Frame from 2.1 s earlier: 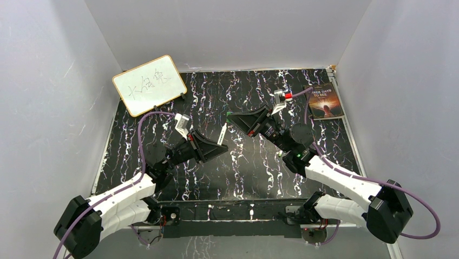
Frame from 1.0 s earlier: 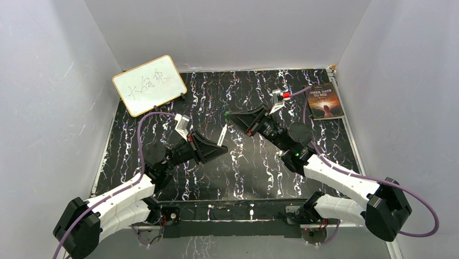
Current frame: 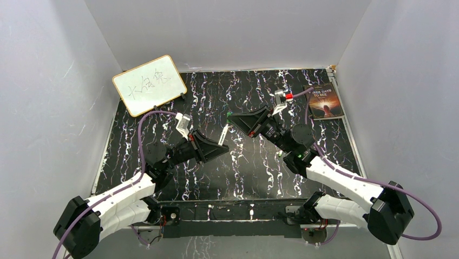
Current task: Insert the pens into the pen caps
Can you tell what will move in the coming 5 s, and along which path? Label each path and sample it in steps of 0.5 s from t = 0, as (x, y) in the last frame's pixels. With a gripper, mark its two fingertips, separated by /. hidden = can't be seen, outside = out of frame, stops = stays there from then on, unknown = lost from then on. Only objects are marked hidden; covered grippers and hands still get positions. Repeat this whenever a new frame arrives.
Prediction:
white marker pen: (224, 134) (224, 134) (221, 133) (219, 132) (219, 130) (219, 127) (219, 124) (218, 124) (216, 125) (217, 128) (220, 131)
green pen cap: (229, 117) (228, 117) (225, 118) (222, 117) (220, 115) (221, 113) (221, 110) (221, 109) (218, 110) (219, 113) (223, 116)
robot's left gripper: (228, 147)/(228, 148) (229, 146)/(229, 147) (227, 143)/(227, 144) (226, 141)/(226, 142) (227, 140)/(228, 141) (228, 140)/(229, 141) (227, 133)/(228, 134) (227, 133)/(228, 134) (226, 133)/(227, 134) (225, 136)/(225, 138) (227, 140)/(228, 141)
robot's right gripper: (229, 115)/(229, 114) (228, 116)/(229, 115) (224, 117)/(225, 116) (221, 117)/(222, 116) (222, 116)/(223, 115) (223, 117)/(224, 116) (219, 124)/(220, 123) (220, 130)/(221, 129) (220, 132)/(225, 127) (216, 126)/(223, 118) (223, 119)/(230, 111)

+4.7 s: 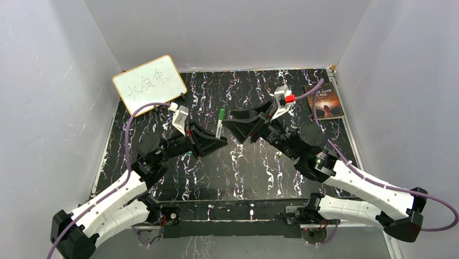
green pen cap: (222, 114) (223, 117) (224, 120) (224, 121) (224, 121) (225, 120) (227, 119) (230, 116) stops
robot's right gripper: (223, 119)/(230, 111) (218, 119)/(226, 111) (219, 116)/(224, 112) (220, 114)/(222, 112) (221, 114)/(223, 112) (220, 115)/(221, 113) (224, 113)/(225, 112) stops

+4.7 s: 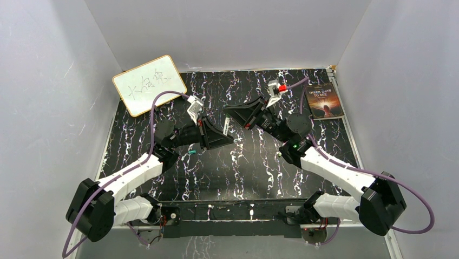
white marker pen: (227, 127) (225, 127) (224, 126) (224, 125) (224, 126) (223, 124) (224, 117) (243, 121) (266, 136) (276, 147) (278, 150)
green pen cap: (228, 113) (230, 114) (227, 113) (228, 113) (229, 114) (228, 112) (227, 103) (246, 110) (270, 126) hidden (283, 138)
robot's left gripper: (233, 137)/(233, 138) (229, 136)/(229, 137) (230, 135)/(230, 136) (229, 136)/(229, 136) (229, 135)/(229, 136) (229, 133)/(229, 134) (228, 122)/(228, 123) (250, 131)/(251, 131) (270, 152)/(272, 153) (273, 152)/(281, 154) (258, 145)/(274, 151)
robot's right gripper: (223, 110)/(224, 109) (225, 111)/(226, 110) (222, 111)/(224, 109) (222, 112)/(223, 110) (221, 114)/(222, 112) (219, 115)/(221, 113) (220, 141)/(226, 136) (261, 142)/(269, 143) (291, 142)/(299, 145) (293, 144)/(302, 148) (290, 146)/(291, 146)

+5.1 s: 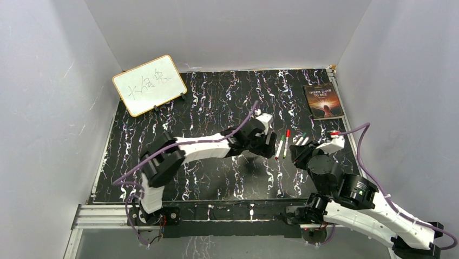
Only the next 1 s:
robot's left gripper: (260, 147)/(274, 153) (233, 127)/(254, 134) (189, 135)/(210, 133)
robot's right gripper: (291, 145)/(292, 146) (275, 143)/(282, 145) (259, 147)/(260, 147)

